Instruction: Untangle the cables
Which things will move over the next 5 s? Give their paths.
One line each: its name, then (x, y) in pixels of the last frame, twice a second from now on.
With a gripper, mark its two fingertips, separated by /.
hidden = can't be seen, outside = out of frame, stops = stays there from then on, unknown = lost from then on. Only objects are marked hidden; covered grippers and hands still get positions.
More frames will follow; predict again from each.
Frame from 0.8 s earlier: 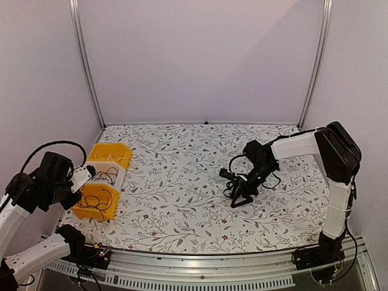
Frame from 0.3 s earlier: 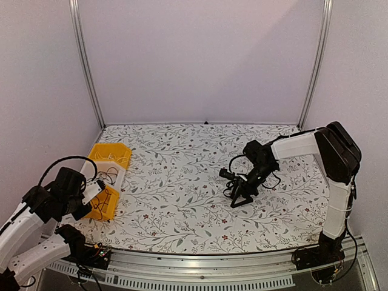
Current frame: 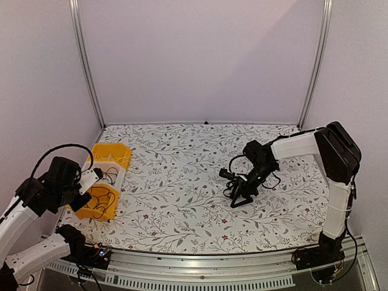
thick black cable: (235, 187) (235, 187) (238, 185) (241, 184) (243, 184) (243, 185) (234, 182) (168, 152) (124, 148) (90, 164) (79, 184)
robot's left gripper: (81, 185)/(89, 196) (92, 174)/(102, 186) (132, 148)/(141, 156) (215, 167)/(224, 174) (233, 179)/(242, 183) (235, 185)/(237, 187) (220, 162)/(220, 162) (151, 105)/(151, 106) (90, 88)/(90, 88) (69, 102)/(70, 102) (58, 130)/(58, 131)
robot's right gripper: (233, 207)/(233, 199) (233, 207)/(232, 199) (240, 189)/(243, 179) (253, 174)/(260, 162) (256, 184)/(265, 172) (255, 184)/(264, 171) (255, 183)/(264, 171) (255, 186)/(264, 174) (254, 189)/(263, 177) (252, 189)/(260, 178) (248, 190)/(256, 178)

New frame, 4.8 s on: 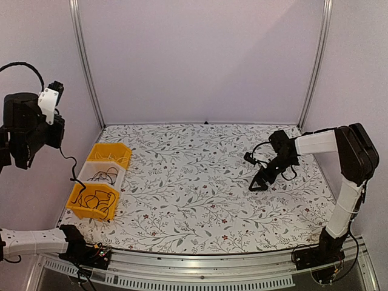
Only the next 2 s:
thick black cable: (75, 178) (83, 190) (91, 201) stops
robot's left gripper: (60, 118)/(61, 118) (73, 159)/(73, 159) (85, 187)/(85, 187) (91, 191)/(96, 198) (91, 164)/(101, 177)
robot's right gripper: (250, 190)/(257, 178) (248, 190)/(255, 178) (247, 190)/(254, 178) (247, 190)/(254, 178) (253, 181)/(259, 170)

